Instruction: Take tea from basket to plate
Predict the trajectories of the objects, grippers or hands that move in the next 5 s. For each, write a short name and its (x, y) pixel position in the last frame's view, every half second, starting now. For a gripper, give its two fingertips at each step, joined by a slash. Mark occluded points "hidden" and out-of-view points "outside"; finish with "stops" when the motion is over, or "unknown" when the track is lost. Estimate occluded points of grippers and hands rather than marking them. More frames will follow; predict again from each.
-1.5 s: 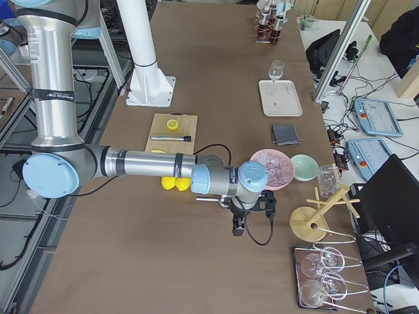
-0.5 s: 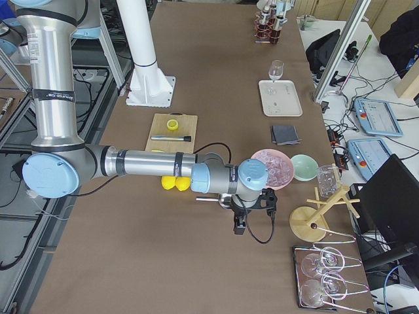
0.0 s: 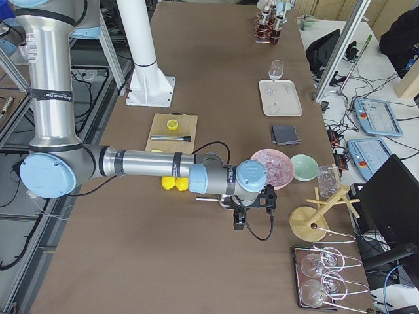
robot's right gripper: (236, 201)/(236, 224) (236, 199)/(237, 221) (235, 199)/(236, 222) (224, 205)/(224, 228) (222, 200)/(223, 223) (224, 198)/(225, 220) (231, 180)/(234, 202) (240, 140)/(247, 160) (244, 111)/(256, 128) (245, 87)/(260, 100) (240, 72)/(254, 84)

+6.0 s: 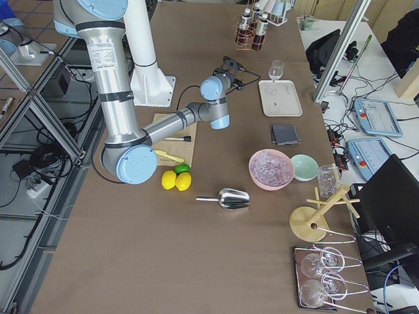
copper wire basket: (250, 31) (242, 42) (234, 53) (226, 64) (215, 75) (212, 80) (213, 83) (213, 85) (211, 87) (209, 88) (208, 89)
tea bottle with white cap: (260, 33) (252, 45) (245, 57) (237, 69) (226, 83) (223, 88) (222, 90) (221, 92) (219, 94) (217, 96) (216, 96)
tea bottle with white cap: (244, 27) (236, 39) (228, 50) (219, 61) (209, 73) (206, 78) (206, 80) (205, 81) (204, 83) stops
tea bottle with white cap: (254, 22) (247, 32) (240, 42) (233, 52) (223, 66) (221, 70) (222, 71) (221, 71) (220, 73) (220, 76) (220, 77)
robot's left gripper: outside (244, 5)/(248, 5) (233, 21)/(237, 21) (227, 29)/(231, 30) (220, 44)/(224, 45) (222, 51)/(226, 52) (216, 53)/(220, 54) (214, 54)/(218, 54) (211, 53)/(215, 54) (208, 54)/(212, 55) (205, 55)/(209, 56)
robot's right gripper: (226, 72)/(241, 81) (225, 78)/(241, 86) (225, 78)/(241, 86) (223, 80)/(239, 88) (223, 84)/(239, 91) (222, 84)/(238, 92) (221, 84)/(237, 92) (219, 80)/(235, 88) (217, 79)/(233, 87) (214, 79)/(229, 87) (212, 78)/(227, 85)

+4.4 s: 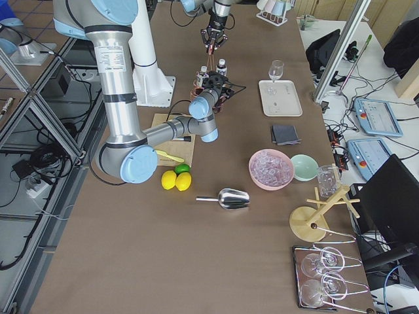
tea bottle with white cap: (217, 96) (216, 96) (215, 97) (215, 98) (214, 98) (214, 99) (214, 99) (214, 99) (216, 90) (218, 79) (220, 77)
robot's left gripper: (208, 53)/(212, 54) (206, 55)/(210, 56) (204, 56)/(208, 57) (204, 55)/(208, 57) (203, 56)/(207, 57) stops
robot's right gripper: (215, 79)/(230, 87) (212, 78)/(227, 86) (211, 77)/(226, 84) (208, 76)/(222, 83) (210, 77)/(223, 83) (215, 78)/(221, 80) (216, 78)/(222, 80) (216, 78)/(221, 80) (217, 73)/(222, 75) (220, 57)/(226, 59) (222, 50)/(228, 53)

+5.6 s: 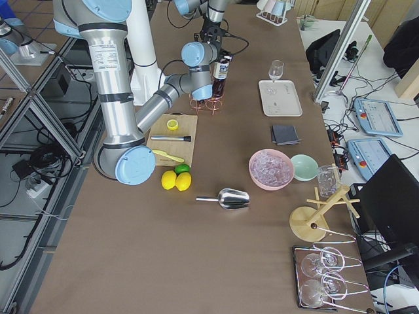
copper wire basket: (206, 92) (207, 90) (209, 85) (215, 76) (229, 56) (241, 42) (252, 34) (262, 23) (263, 20) (263, 18) (264, 22)
tea bottle with white cap: (221, 77) (239, 82) (256, 87) (269, 90) (277, 85) (281, 86) (279, 91) (275, 94) stops
tea bottle with white cap: hidden hidden hidden (208, 72) (222, 53) (235, 38) (247, 29) (255, 21) (257, 18) (257, 15) (258, 19)
tea bottle with white cap: hidden hidden hidden (225, 65) (239, 47) (251, 34) (262, 27) (269, 19) (271, 16) (270, 14) (270, 18)
robot's left gripper: (201, 57)/(205, 59) (201, 57)/(205, 59) (204, 55)/(208, 56) (214, 38)/(218, 39) (230, 18)/(234, 19) (245, 1)/(249, 2) outside outside outside outside outside
robot's right gripper: (224, 52)/(230, 54) (245, 57)/(250, 59) (262, 62)/(267, 64) (275, 71)/(280, 73) (285, 61)/(289, 64) (291, 64)/(295, 67) (287, 70)/(291, 74) (282, 75)/(286, 79) (280, 76)/(284, 80) (276, 73)/(285, 81) (272, 71)/(283, 80)

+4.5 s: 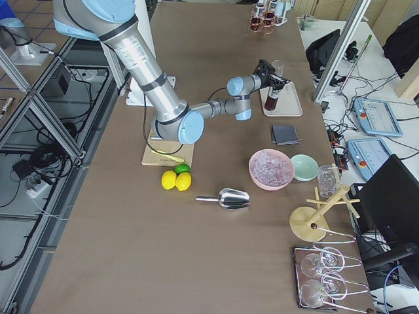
copper wire basket: (263, 18) (264, 23) (265, 27) (265, 30) stops
tea bottle with white cap: (257, 15) (258, 19) (259, 24) (260, 26) stops
tea bottle with white cap: (270, 14) (271, 18) (271, 22) (272, 25) stops
robot's left gripper: outside outside outside outside outside outside outside outside outside outside/(224, 3) (223, 1)/(224, 7)
robot's right gripper: (276, 73)/(285, 82) (272, 71)/(282, 80) (258, 76)/(269, 86) (239, 96)/(249, 107) (230, 124)/(237, 137) (227, 144)/(228, 160) (215, 189)/(213, 208) (218, 205)/(216, 227) stops

